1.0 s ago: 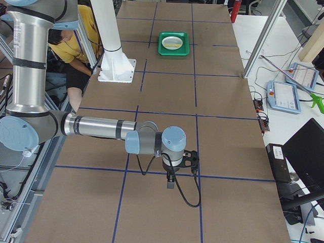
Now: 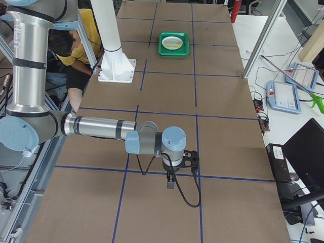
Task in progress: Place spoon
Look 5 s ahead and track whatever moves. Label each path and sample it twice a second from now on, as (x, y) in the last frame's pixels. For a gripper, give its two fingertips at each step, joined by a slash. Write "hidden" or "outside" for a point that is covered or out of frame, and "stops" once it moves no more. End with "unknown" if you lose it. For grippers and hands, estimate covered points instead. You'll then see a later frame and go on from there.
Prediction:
right gripper: outside outside outside (176, 42)/(176, 40) (174, 46)/(174, 44) (173, 46)/(173, 45) (173, 46)/(173, 45) (173, 47)/(173, 46) (174, 49)/(174, 48) (175, 48)/(175, 47) (179, 38)/(179, 37)

